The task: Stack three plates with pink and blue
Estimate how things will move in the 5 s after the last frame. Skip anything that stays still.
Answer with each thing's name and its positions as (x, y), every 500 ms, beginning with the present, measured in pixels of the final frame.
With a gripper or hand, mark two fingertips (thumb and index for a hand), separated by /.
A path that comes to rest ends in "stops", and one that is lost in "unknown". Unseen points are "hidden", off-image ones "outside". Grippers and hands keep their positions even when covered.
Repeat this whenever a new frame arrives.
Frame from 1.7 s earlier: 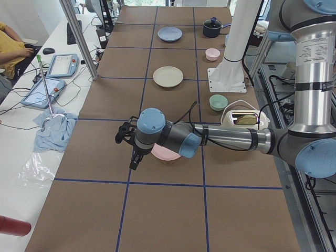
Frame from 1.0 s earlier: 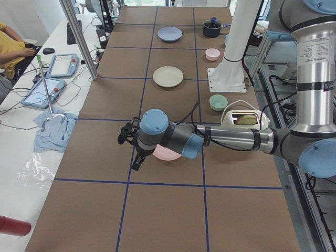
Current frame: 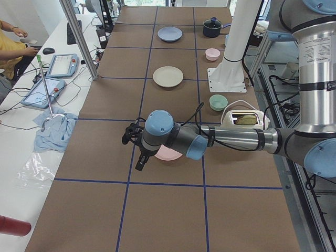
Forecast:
pink plate: (167, 143) (167, 143) (167, 143) (167, 143) (167, 143) (167, 143) (167, 143) (167, 143) (167, 140) (166, 131) (163, 109)
hand on the left: (37, 48)/(39, 51) (40, 46)/(42, 48) (43, 44)/(46, 45) (46, 41)/(49, 42) (44, 43)/(46, 43) (42, 44)/(44, 43) (45, 40)/(47, 40) (48, 36)/(51, 36) (50, 32)/(53, 32) stops
hand on the right: (22, 36)/(27, 35) (30, 37)/(34, 36) (38, 37)/(42, 38) (46, 38)/(50, 39) (50, 36)/(53, 36) (52, 33)/(55, 34) (51, 33)/(54, 33) (50, 32)/(53, 32) (50, 29)/(54, 28) (50, 27)/(55, 26) outside
robot's left gripper: (140, 166)/(149, 149) (139, 164)/(149, 148) (141, 164)/(149, 147) (146, 162)/(153, 146) (152, 160)/(157, 144) (156, 162)/(160, 147) (161, 164)/(165, 150) (163, 164)/(167, 152) (165, 160)/(166, 157) (162, 147)/(162, 146) (154, 122)/(154, 122)

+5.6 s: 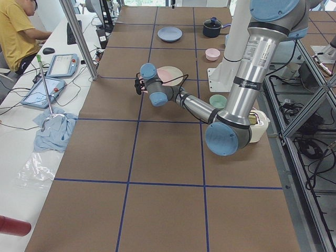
pink plate: (158, 80) (160, 77) (163, 73) (165, 71) (166, 73) (167, 74) stops
hand on the right: outside outside outside outside outside outside (42, 31)/(46, 30) (43, 30)/(47, 29) (43, 29)/(48, 29) (48, 25)/(53, 24) (56, 18)/(61, 15)
robot's left gripper: (158, 94)/(158, 93) (163, 84)/(163, 83) (165, 83)/(165, 82) (168, 82)/(168, 81) (170, 82)/(170, 82) (170, 82)/(170, 81) (169, 81)/(169, 78) (164, 81)/(164, 78) stops
robot's right gripper: (174, 10)/(173, 7) (174, 11)/(173, 8) (174, 11)/(174, 8) (174, 11)/(174, 8) (174, 11)/(173, 8) (174, 11)/(173, 8) (174, 14)/(173, 11) (173, 23)/(173, 20) (170, 30)/(170, 26) (171, 31)/(171, 27) (171, 31)/(171, 29)

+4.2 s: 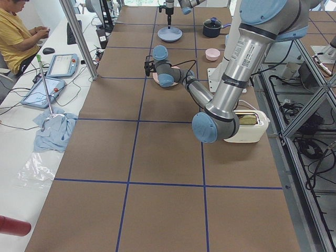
blue plate: (170, 34) (170, 34) (170, 34) (168, 34) (163, 41) (157, 50) (164, 60) (170, 68) (171, 69) (169, 71) (168, 73)
hand on the left: (46, 30)/(49, 31) (46, 32)/(50, 33) (47, 34)/(51, 35) (46, 35)/(50, 36) (42, 43)/(45, 44) (37, 51)/(39, 53) (34, 55)/(36, 58) (31, 58)/(33, 61) (29, 59)/(31, 62) (38, 54)/(41, 57) (46, 49)/(51, 52)
hand on the right: (44, 29)/(48, 28) (52, 22)/(57, 20) (59, 15)/(65, 12) (61, 18)/(66, 15) (52, 31)/(56, 31) (41, 46)/(43, 47) (39, 47)/(41, 49) (38, 47)/(40, 51) (38, 48)/(39, 51) (39, 47)/(41, 49) (41, 46)/(43, 48)
robot's left gripper: (163, 80)/(163, 76) (163, 80)/(163, 76) (163, 80)/(163, 76) (163, 80)/(163, 76) (162, 81)/(162, 77) (159, 88)/(159, 84) (157, 92)/(157, 89) (157, 92)/(157, 89) (157, 93)/(157, 89) (157, 93)/(157, 89) (156, 97)/(156, 93)
robot's right gripper: (170, 30)/(170, 27) (171, 31)/(171, 28) (171, 30)/(171, 30) (170, 29)/(170, 29) (164, 30)/(165, 30) (162, 49)/(163, 49) (169, 60)/(169, 60) (173, 62)/(173, 62) (173, 62)/(173, 62) (171, 63)/(173, 62) (167, 55)/(170, 53)

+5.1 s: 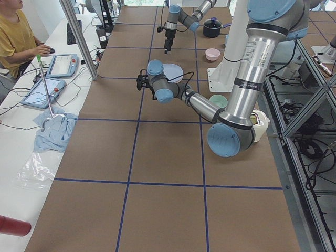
hand on the left: (48, 48)/(52, 51) (48, 48)/(53, 51) (48, 48)/(53, 51) (48, 48)/(54, 51) (34, 35)/(36, 36) (18, 21)/(16, 19) (8, 12)/(3, 8) (7, 13)/(2, 9) (6, 14)/(2, 10) (29, 42)/(27, 49) (40, 53)/(41, 63)
robot's left gripper: (155, 99)/(155, 95) (145, 121)/(147, 117) (134, 149)/(137, 144) (131, 162)/(134, 155) (129, 165)/(134, 156) (128, 162)/(134, 151) (128, 164)/(137, 148) stops
robot's right gripper: (166, 53)/(169, 51) (163, 35)/(165, 33) (165, 22)/(165, 19) (166, 13)/(166, 9) (167, 11)/(167, 7) stops

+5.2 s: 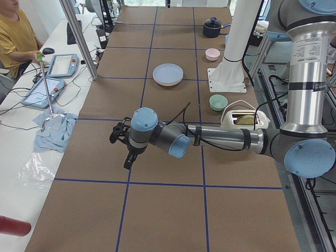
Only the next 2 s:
hand on the left: (41, 54)/(43, 62) (38, 54)/(39, 62) stops

